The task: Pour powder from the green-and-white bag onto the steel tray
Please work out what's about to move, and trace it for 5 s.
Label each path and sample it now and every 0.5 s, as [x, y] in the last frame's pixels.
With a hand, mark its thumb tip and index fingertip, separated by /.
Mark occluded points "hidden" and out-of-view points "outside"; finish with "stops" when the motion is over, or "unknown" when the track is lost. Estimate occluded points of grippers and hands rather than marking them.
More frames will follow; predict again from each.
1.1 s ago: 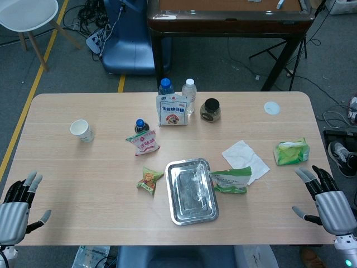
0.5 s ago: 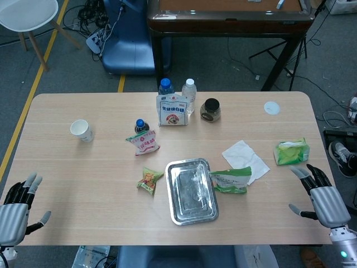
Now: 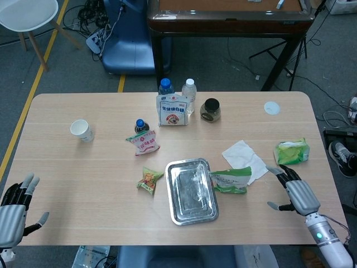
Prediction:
green-and-white bag: [231, 180] [231, 180] [231, 180] [230, 181] [229, 180] [223, 175] [213, 169] [212, 171] [215, 174] [213, 174] [211, 173]
right robot hand: [268, 203]/[266, 167] [249, 200]/[247, 166] [235, 199]/[233, 167] [233, 192]/[229, 176] [231, 189]/[228, 174] [230, 183]/[224, 167] [224, 175]/[213, 162] [222, 176]/[211, 164] [224, 178]/[212, 167] [222, 176]/[209, 167] [219, 176]/[208, 166]

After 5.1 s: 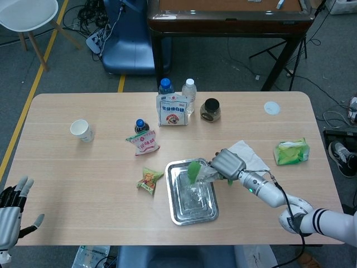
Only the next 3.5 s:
green-and-white bag: [210, 173] [220, 170] [227, 172] [231, 177] stops
left robot hand: [43, 214]/[32, 180] [47, 214]/[38, 179] [49, 213]/[40, 178] [49, 213]/[40, 178] [49, 212]/[41, 178] [50, 212]/[41, 177] [50, 210]/[42, 176] [52, 209]/[44, 174]
right robot hand: [219, 176]/[208, 166] [227, 177]/[221, 163] [231, 180]/[229, 165] [229, 186]/[227, 169] [232, 186]/[230, 168] [243, 186]/[243, 167] [266, 187]/[266, 168] [294, 194]/[296, 174]

